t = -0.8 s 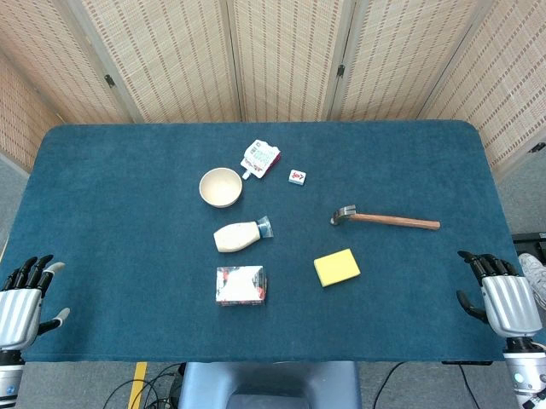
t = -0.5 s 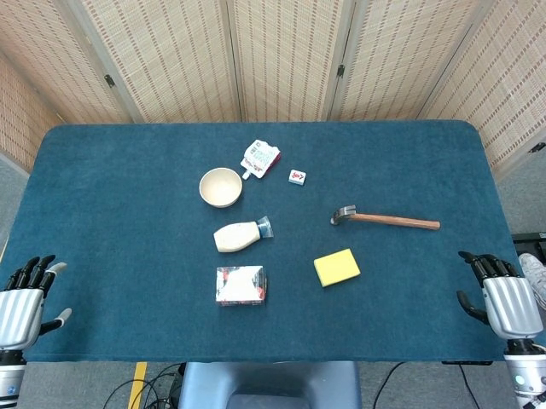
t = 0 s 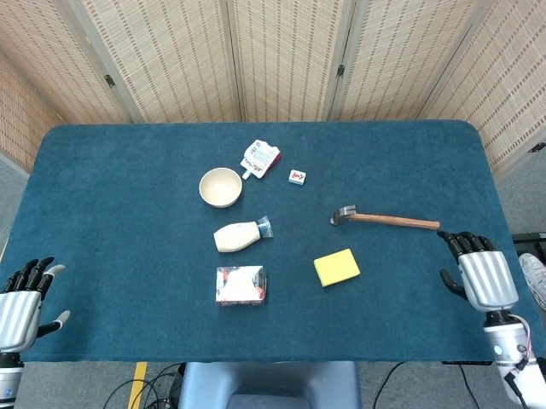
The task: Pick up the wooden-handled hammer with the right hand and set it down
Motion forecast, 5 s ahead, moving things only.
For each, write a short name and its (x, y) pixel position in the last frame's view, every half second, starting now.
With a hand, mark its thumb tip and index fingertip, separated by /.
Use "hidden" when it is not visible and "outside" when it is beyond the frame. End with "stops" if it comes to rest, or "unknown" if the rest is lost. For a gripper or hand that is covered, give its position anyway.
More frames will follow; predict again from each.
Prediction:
wooden-handled hammer: (383, 219) (383, 219) (383, 219) (383, 219) (383, 219) (383, 218) (384, 215) (387, 210) (386, 222) (401, 245) (397, 247)
left robot hand: (68, 313)/(63, 267) (65, 314)/(61, 269) (61, 318)/(57, 274) (58, 321)/(55, 278) (58, 321)/(55, 278) (57, 321)/(55, 279) (58, 322)/(55, 279) (57, 323)/(54, 280) (57, 327)/(55, 284) (57, 331)/(55, 288) (57, 332)/(56, 289)
right robot hand: (442, 271)/(438, 233) (411, 240)/(404, 206) (388, 231)/(379, 202) (369, 225)/(359, 201) (364, 227)/(357, 210) (365, 224)/(359, 211) (364, 222)/(359, 210) (363, 217)/(357, 207) (358, 230)/(349, 219) (371, 255)/(361, 244) (367, 256)/(358, 245)

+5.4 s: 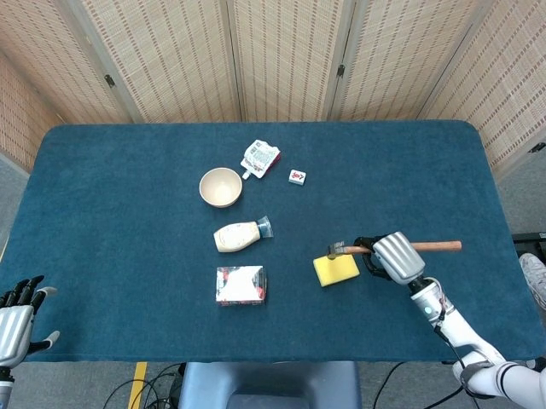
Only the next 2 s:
wooden-handled hammer: (393, 248) (397, 249) (392, 238) (379, 222) (374, 216)
right robot hand: (364, 256)/(355, 245) (370, 256)/(360, 245) (367, 244)/(358, 233) (368, 230)/(361, 208) (379, 228)/(372, 190)

